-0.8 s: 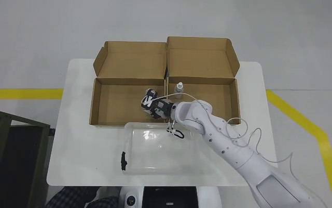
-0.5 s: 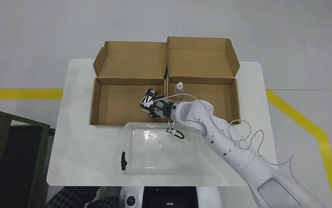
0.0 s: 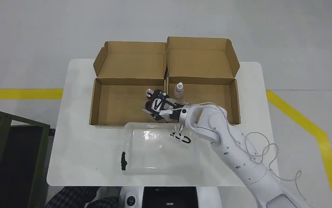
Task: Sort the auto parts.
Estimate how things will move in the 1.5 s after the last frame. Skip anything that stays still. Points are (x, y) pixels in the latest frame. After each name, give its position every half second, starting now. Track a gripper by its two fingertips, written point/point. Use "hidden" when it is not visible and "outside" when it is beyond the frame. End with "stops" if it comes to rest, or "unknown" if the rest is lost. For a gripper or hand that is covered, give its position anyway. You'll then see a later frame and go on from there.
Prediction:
robot's right gripper: (141, 111)/(149, 94) (163, 114)/(179, 90) (197, 119)/(223, 94) (221, 124)/(250, 105)

